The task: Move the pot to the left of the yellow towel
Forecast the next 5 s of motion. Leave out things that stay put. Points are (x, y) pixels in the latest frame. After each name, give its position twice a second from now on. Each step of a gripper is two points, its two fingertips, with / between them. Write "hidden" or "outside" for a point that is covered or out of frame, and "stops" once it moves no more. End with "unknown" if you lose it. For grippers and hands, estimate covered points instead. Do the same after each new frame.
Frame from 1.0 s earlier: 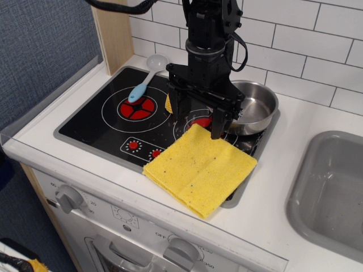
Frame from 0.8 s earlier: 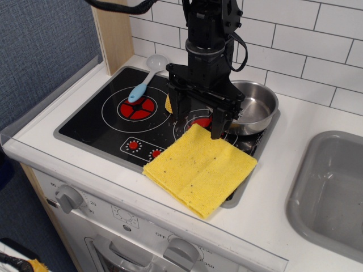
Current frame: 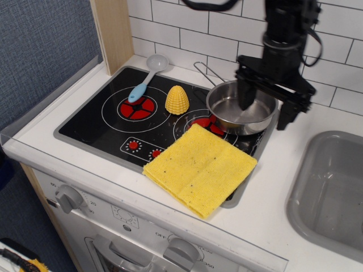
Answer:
silver pot with wire handle: (241, 107) (240, 106) (239, 106) (238, 73) (178, 56) (93, 84) (81, 112) (93, 119) (97, 121) stops
black robot gripper: (244, 109)/(281, 130) (253, 119)/(280, 134) (258, 125)/(268, 133) (263, 84)/(273, 91) (204, 67)/(214, 74) (122, 94)/(133, 100) (108, 121)/(117, 127) (117, 128)/(127, 134) (117, 119)/(147, 127) (115, 110)/(153, 122) (115, 108)/(154, 121)

